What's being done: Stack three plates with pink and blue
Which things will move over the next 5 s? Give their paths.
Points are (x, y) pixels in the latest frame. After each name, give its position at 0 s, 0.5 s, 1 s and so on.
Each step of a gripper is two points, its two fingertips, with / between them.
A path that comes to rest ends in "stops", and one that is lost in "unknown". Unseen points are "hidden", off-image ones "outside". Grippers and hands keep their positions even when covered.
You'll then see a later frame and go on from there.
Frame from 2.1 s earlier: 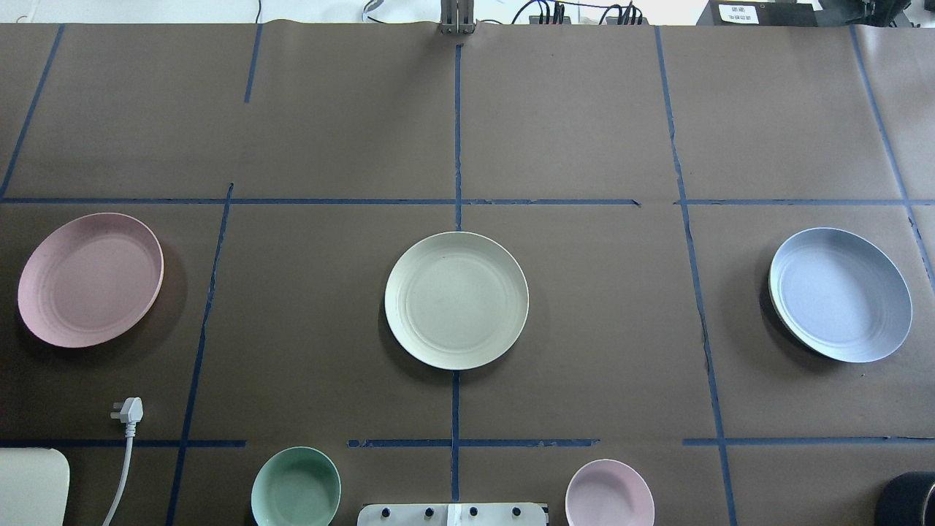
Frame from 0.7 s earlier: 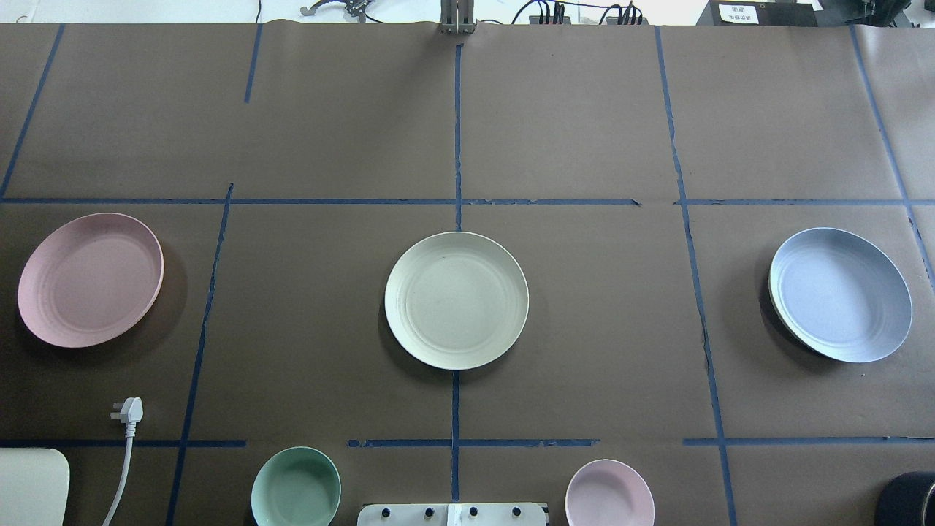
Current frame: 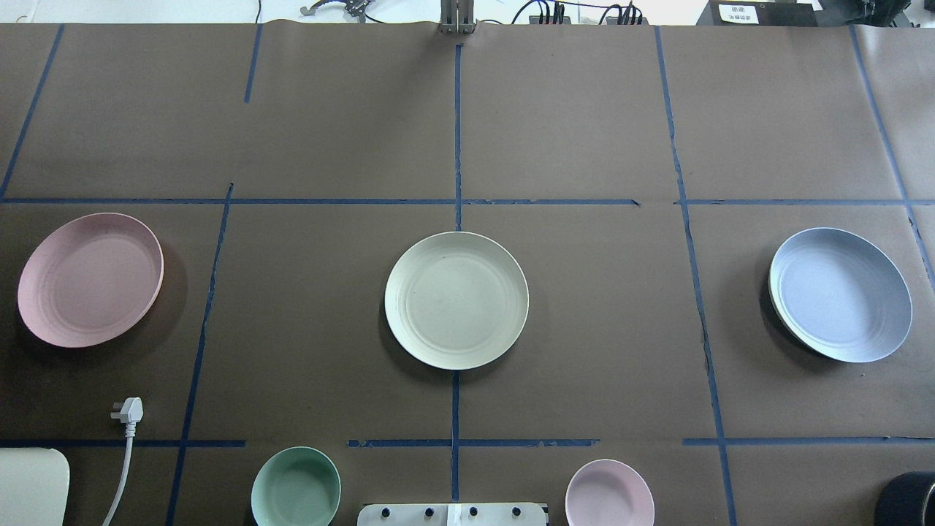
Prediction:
pink plate: (91, 279) (91, 279) (90, 280) (94, 281) (170, 263) (335, 240) (441, 282) (458, 300) stops
robot's left gripper: outside outside/(32, 273) (10, 279)/(34, 279) (31, 276)/(34, 276) (100, 247)/(101, 246) (277, 235)/(278, 235) (386, 288)/(388, 288) (381, 280)/(402, 280) (334, 229)/(380, 226) stops
robot's right gripper: outside outside outside outside outside outside outside (933, 216)/outside (880, 250)/(925, 245) (871, 280)/(913, 279) (877, 286)/(891, 286)

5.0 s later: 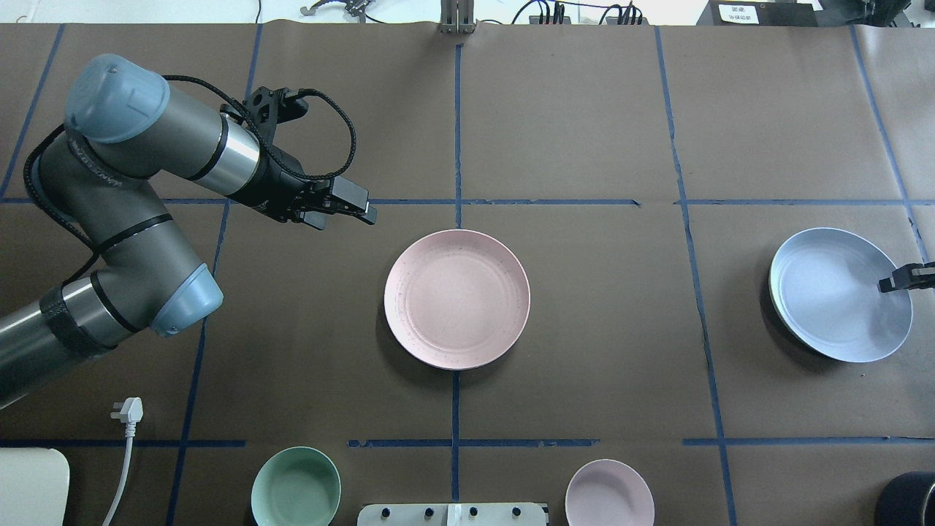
light blue plate: (840, 294) (821, 289) (786, 278) (641, 275) (497, 272) (457, 284) (454, 294) stops
robot's left gripper: (329, 225)/(375, 221) (328, 226)/(375, 221) (329, 226)/(376, 219) (327, 218)/(374, 210) (321, 207)/(369, 197) (321, 205)/(368, 196) (321, 205)/(368, 195) (319, 205)/(366, 195) (248, 184)/(293, 176) (76, 151)/(121, 162) outside
robot's right gripper: (877, 286)/(890, 286) (871, 279)/(875, 279) (841, 262)/(844, 262) (710, 224)/(712, 225) (549, 267)/(552, 268) (514, 295)/(517, 296) (520, 292)/(523, 293) (518, 289)/(531, 293) (586, 242)/(628, 259) (789, 192)/(836, 193) outside

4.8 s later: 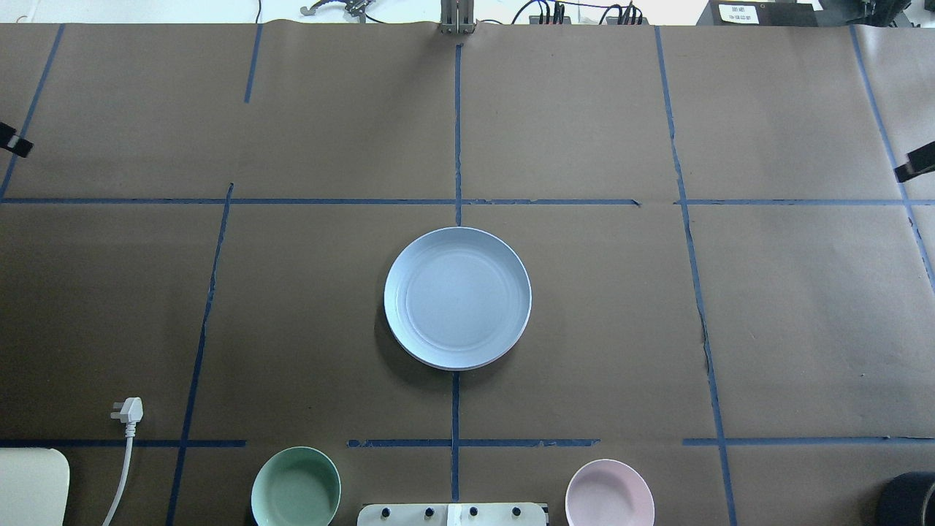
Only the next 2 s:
robot's left gripper: outside/(22, 148) outside outside outside outside
robot's right gripper: (903, 177)/outside outside outside outside outside

